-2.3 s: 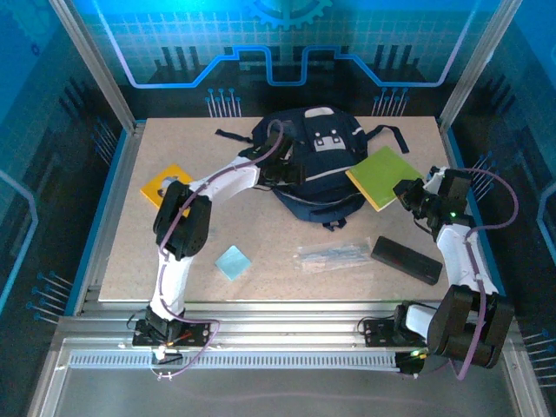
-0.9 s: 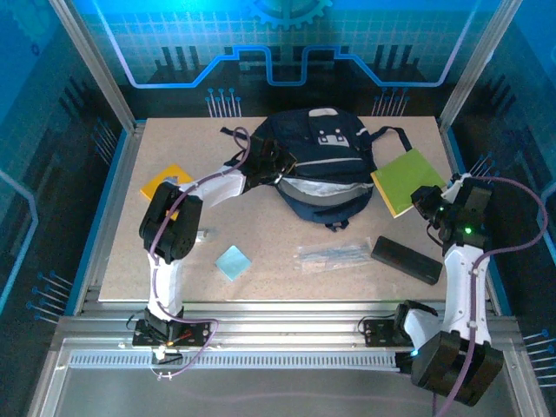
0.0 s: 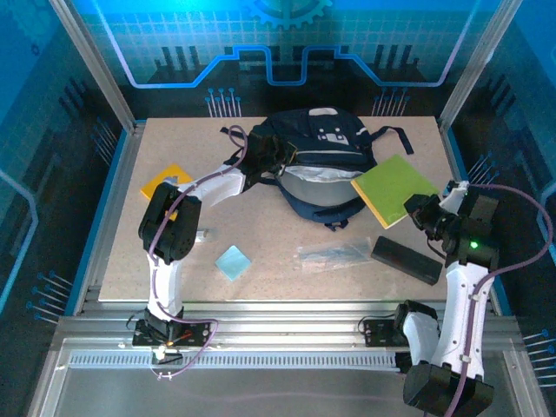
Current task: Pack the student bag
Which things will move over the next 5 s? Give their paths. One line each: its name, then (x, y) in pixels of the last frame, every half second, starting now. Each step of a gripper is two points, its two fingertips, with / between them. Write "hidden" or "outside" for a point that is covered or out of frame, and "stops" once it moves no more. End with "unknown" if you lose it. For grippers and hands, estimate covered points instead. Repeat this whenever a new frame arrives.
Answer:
navy blue backpack: (316, 164) (318, 165) (320, 167) (320, 168) (314, 166) (309, 164) (307, 164) (304, 163) stops
green notebook: (395, 190) (364, 215) (348, 196) (325, 175) (321, 173) (317, 173) (315, 172) (312, 171) hidden hidden hidden
robot's left gripper: (292, 150)/(292, 150) (293, 146)/(293, 146) (294, 154)/(295, 154) (295, 153)/(295, 153) (290, 149)/(290, 149) (288, 146)/(288, 145) (285, 149)/(285, 149) (284, 147)/(284, 146) (285, 149)/(285, 149) (261, 173)/(268, 156) (180, 195)/(196, 173)
robot's right gripper: (406, 201)/(406, 202) (377, 225)/(377, 226) (361, 208)/(361, 209) (334, 184)/(334, 185) (323, 182)/(323, 183) (333, 179)/(333, 179) (318, 169)/(318, 170) (320, 168)/(327, 187) (357, 171)/(370, 188) (341, 170)/(360, 179) (278, 174)/(298, 175)

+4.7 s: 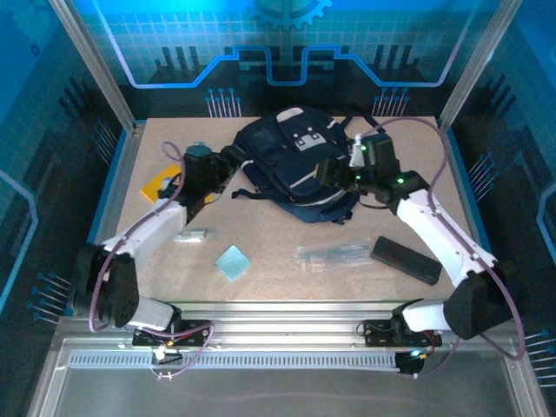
navy blue backpack: (301, 162) (301, 162) (301, 162) (301, 162) (301, 162) (302, 162) (310, 162) (320, 163) stops
yellow illustrated book: (176, 195) (176, 195) (178, 193) (195, 185) (203, 183) (202, 185) (213, 186) (232, 192) (240, 196) stops
robot's left gripper: (229, 173)/(240, 155) (162, 211)/(176, 187) (159, 210)/(172, 189) (193, 194)/(208, 181) (188, 192)/(207, 177) (175, 180)/(193, 166) (189, 177)/(208, 169) (208, 177)/(228, 175) (219, 178)/(238, 178) stops
robot's right gripper: (319, 172)/(340, 178) (252, 177)/(270, 175) (222, 195)/(239, 191) (217, 194)/(233, 190) (232, 188)/(247, 187) (230, 185)/(245, 186) (233, 186)/(252, 184) (249, 184)/(268, 180) (249, 191)/(266, 183) (247, 200)/(261, 195) (242, 189)/(255, 190)

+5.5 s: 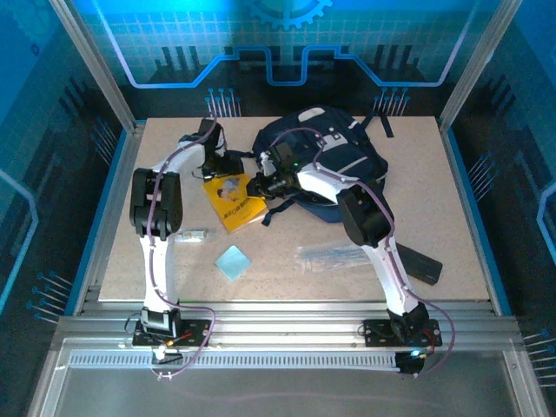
yellow illustrated book: (235, 201) (243, 190) (250, 180) (254, 170) (248, 163) (252, 156) (255, 155) (285, 152) (350, 152) (404, 169) (405, 175)
robot's left gripper: (218, 179)/(238, 174) (197, 176)/(216, 160) (215, 195)/(229, 177) (245, 189)/(252, 177) (244, 175)/(245, 172) (247, 161)/(248, 159) (251, 165)/(252, 162) (255, 170)/(263, 155) (296, 153)/(314, 147) (322, 177)/(341, 186) (320, 189)/(337, 202)
robot's right gripper: (246, 196)/(251, 197) (246, 192)/(246, 192) (254, 168)/(254, 168) (272, 172)/(272, 172) (274, 161)/(291, 176) (260, 181)/(277, 196) (263, 172)/(268, 184) (285, 168)/(286, 170) (365, 155)/(366, 156) (407, 183)/(408, 185) (408, 189)/(409, 191)

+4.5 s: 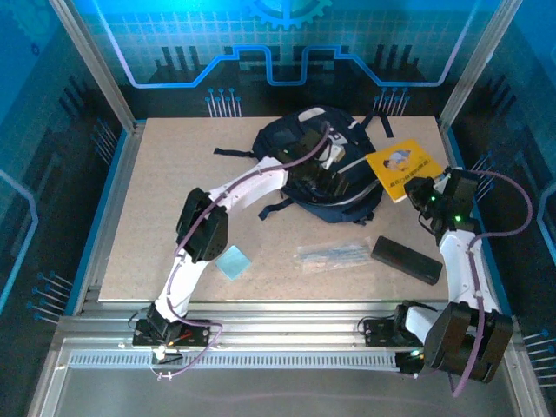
navy blue backpack: (322, 163) (321, 163) (320, 164) (315, 164) (313, 164) (313, 164) (313, 164) (312, 164) (309, 163) stops
yellow illustrated book: (404, 169) (405, 175) (404, 176) (408, 179) (407, 183) (406, 185) (405, 185) (406, 184) (399, 183) (362, 177) (317, 166)
robot's left gripper: (322, 178)/(341, 187) (320, 189)/(337, 202) (326, 197)/(326, 197) (314, 170)/(314, 170) (323, 171)/(325, 171) (339, 189)/(354, 195) (336, 190)/(344, 194) (339, 196)/(340, 196) (326, 160)/(327, 160) (324, 142)/(325, 142) (335, 141)/(336, 141)
robot's right gripper: (407, 183)/(409, 186) (408, 189)/(409, 191) (407, 191)/(409, 193) (415, 191)/(416, 193) (410, 198)/(411, 200) (409, 198)/(411, 200) (409, 198)/(411, 200) (409, 198)/(411, 200) (411, 198)/(412, 200) (363, 195)/(364, 197) (320, 173)/(321, 175)

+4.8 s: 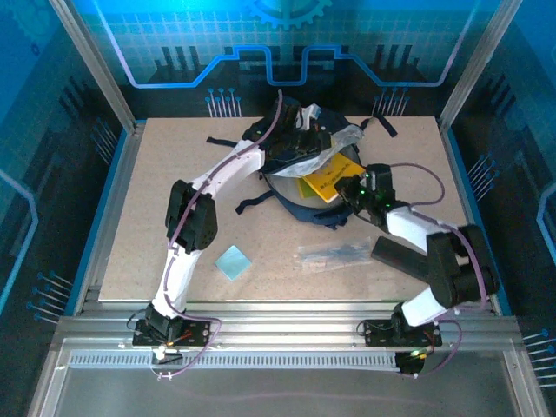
navy blue backpack: (306, 162) (307, 161) (307, 161) (308, 164) (308, 166) (308, 166) (309, 170) stops
yellow illustrated book: (328, 171) (301, 158) (300, 160) hidden hidden hidden hidden hidden hidden hidden hidden
robot's left gripper: (332, 144)/(332, 144) (335, 137)/(335, 136) (330, 132)/(330, 132) (312, 155)/(325, 148) (247, 166)/(257, 153) (249, 176)/(258, 164) (261, 166)/(262, 166) (264, 169)/(265, 169) (262, 174)/(262, 174) (261, 174)/(261, 173) (259, 170)/(259, 169)
robot's right gripper: (336, 185)/(338, 187) (307, 166)/(309, 168) (327, 164)/(342, 177) (362, 183)/(385, 193) (313, 199)/(336, 204) (294, 197)/(318, 201) (273, 204)/(289, 208) (265, 211)/(278, 212) (269, 205)/(276, 206) (274, 203)/(274, 203) (291, 214)/(291, 214)

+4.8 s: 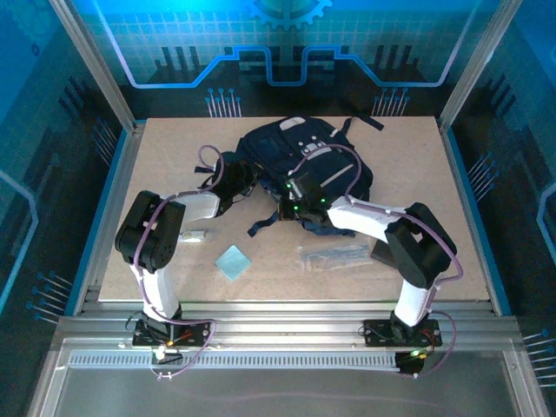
navy blue backpack: (308, 174) (308, 174) (309, 175) (304, 171) (305, 170) (307, 169) (308, 169) (307, 166) (303, 162) (293, 160) (292, 163)
robot's left gripper: (259, 170)/(259, 169) (260, 171)/(260, 171) (262, 173)/(262, 173) (260, 172)/(260, 171) (260, 170)/(261, 170) (263, 166)/(263, 166) (264, 169)/(264, 169) (259, 163)/(259, 162) (252, 156)/(258, 145) (253, 188)/(265, 167) (261, 184)/(261, 184)
robot's right gripper: (283, 208)/(283, 208) (285, 212)/(289, 211) (261, 203)/(276, 204) (270, 198)/(280, 197) (277, 194)/(278, 194) (282, 193)/(283, 193) (290, 203)/(290, 203) (312, 216)/(312, 216) (316, 218)/(316, 218) (270, 196)/(270, 196) (275, 210)/(275, 210)

